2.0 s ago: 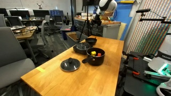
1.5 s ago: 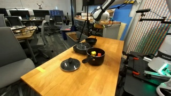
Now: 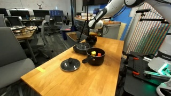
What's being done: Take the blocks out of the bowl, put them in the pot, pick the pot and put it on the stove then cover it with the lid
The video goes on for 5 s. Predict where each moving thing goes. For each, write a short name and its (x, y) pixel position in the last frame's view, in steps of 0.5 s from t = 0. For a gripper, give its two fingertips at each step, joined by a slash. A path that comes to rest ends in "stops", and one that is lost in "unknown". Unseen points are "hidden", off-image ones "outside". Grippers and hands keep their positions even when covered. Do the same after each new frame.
gripper: (93, 44)/(89, 44) (91, 43)/(90, 43) (91, 39)/(88, 39) (93, 42)/(88, 42) (92, 43)/(87, 42) (91, 43)/(89, 43) (86, 36)/(86, 36) (90, 36)/(87, 35) (94, 41)/(89, 40) (92, 43)/(87, 42) (92, 44)/(89, 44)

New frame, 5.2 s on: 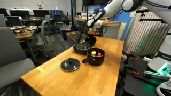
green block: hidden (90, 38) (89, 35) (92, 41) (96, 51) hidden hidden hidden hidden hidden hidden
gripper: (92, 44)/(89, 43) (91, 40)/(89, 39) (90, 35)/(88, 35) (92, 40)/(90, 40) (98, 52)/(96, 54) (98, 50)/(94, 53) (97, 36)/(91, 36) (102, 36)/(96, 38) (104, 36)/(98, 38) (106, 40)/(98, 41) (111, 41)/(102, 43)

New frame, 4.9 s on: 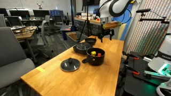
black pot with handle: (95, 57) (95, 57) (95, 57) (95, 57) (95, 57) (94, 56) (93, 56) (97, 55) (105, 49) (98, 42) (91, 35)
gripper: (110, 40)/(102, 42) (103, 43)/(93, 43) (100, 48)/(89, 48) (91, 56)/(79, 54) (91, 63)/(81, 62) (88, 61)/(80, 59) (90, 64)/(88, 63) (105, 59)/(104, 60) (113, 47)/(113, 48) (111, 40)/(110, 41) (104, 32)/(104, 32)

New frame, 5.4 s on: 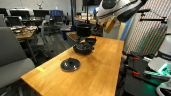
black pot with handle: (85, 30) (80, 30) (79, 32) (81, 33) (83, 34) (85, 36) (85, 38) (84, 39) (84, 39) (84, 40) (85, 40)
gripper: (97, 28)/(97, 29) (91, 31)/(90, 31) (90, 32)/(90, 33) (93, 31)/(92, 31) (94, 31)/(94, 32) (96, 33)/(96, 34) (95, 35)/(95, 36) (95, 37)/(94, 37) (94, 37)/(94, 38) (94, 38)/(94, 38) (97, 37)/(97, 38)

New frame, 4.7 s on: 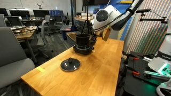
gripper: (95, 37)/(95, 38) (98, 37)/(98, 38) (97, 38)/(96, 39) (97, 37)/(97, 38) (97, 37)/(96, 38) (98, 31)/(96, 37) (99, 27)/(97, 34) (94, 24)/(92, 31) (96, 32)/(94, 38) (94, 44)/(90, 50) (93, 46)/(88, 52)

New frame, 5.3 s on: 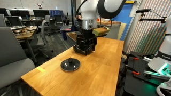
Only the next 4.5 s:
gripper: (93, 51)/(86, 55) (80, 53)/(69, 54) (79, 56)/(68, 57) (80, 57)/(70, 59) (78, 60)/(68, 63) (74, 58)/(65, 60) (72, 60)/(69, 60) (75, 58)/(72, 59) (77, 56)/(69, 59) (78, 61)/(68, 64)

